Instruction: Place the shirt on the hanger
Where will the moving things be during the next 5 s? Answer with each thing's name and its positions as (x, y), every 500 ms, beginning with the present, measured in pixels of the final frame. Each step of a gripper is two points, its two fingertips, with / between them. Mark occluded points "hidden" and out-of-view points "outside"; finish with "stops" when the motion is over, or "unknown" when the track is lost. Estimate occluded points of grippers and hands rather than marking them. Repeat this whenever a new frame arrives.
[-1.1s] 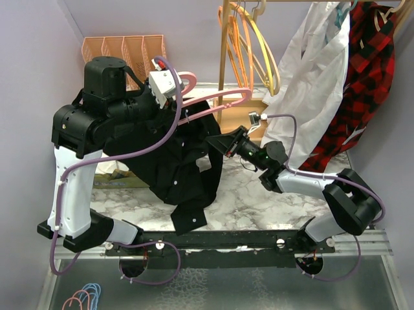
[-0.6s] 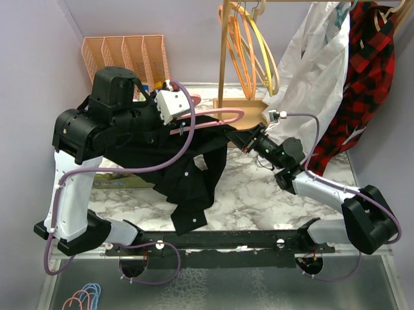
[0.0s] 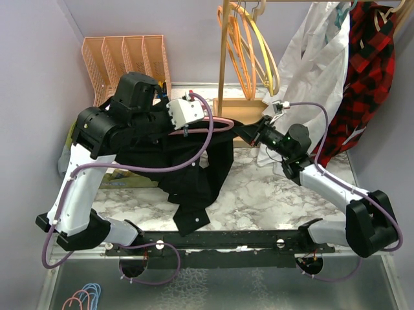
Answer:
black button-up shirt: (180, 164) (180, 161) (180, 155) (181, 164) (182, 172) (183, 173) (182, 174) (177, 175) (175, 173) stops
pink plastic hanger: (183, 129) (180, 126) (186, 128) (188, 145) (189, 154) (189, 155) (188, 155) (185, 157) stops
robot's left gripper: (171, 121)/(172, 124) (172, 119)/(173, 122) (176, 111)/(178, 113) (180, 142)/(180, 145) (180, 145)/(180, 147) (181, 145)/(181, 148) (180, 145)/(180, 148) stops
robot's right gripper: (234, 128)/(234, 127) (215, 136)/(216, 136) (203, 170)/(210, 156) (241, 181)/(249, 148) (241, 165)/(250, 140) (246, 161)/(248, 155) (230, 170)/(233, 150) (216, 164)/(216, 157) (208, 158)/(208, 156) (209, 164)/(209, 156) (206, 162)/(206, 156)

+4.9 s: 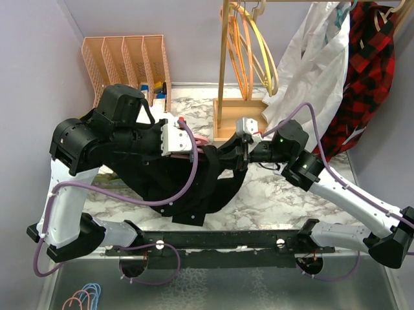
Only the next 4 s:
black button-up shirt: (173, 174) (175, 176) (184, 178) (206, 181) (223, 172) (243, 144) (259, 116) (268, 98) (276, 94)
pink plastic hanger: (183, 156) (182, 158) (198, 160) (229, 161) (249, 150) (273, 102) (290, 59) (298, 31) (309, 28)
robot's left gripper: (179, 148)/(179, 151) (177, 150)/(177, 153) (178, 125)/(183, 148) (167, 106)/(179, 128) (151, 81)/(171, 101) (145, 80)/(165, 99) (131, 81)/(157, 99) (102, 70)/(136, 80) (88, 69)/(125, 74)
robot's right gripper: (207, 161)/(207, 157) (200, 161)/(200, 160) (220, 168)/(221, 166) (249, 174)/(250, 173) (254, 160)/(255, 159) (293, 112)/(295, 112) (300, 72)/(302, 72) (307, 47)/(308, 46) (315, 49)/(317, 49)

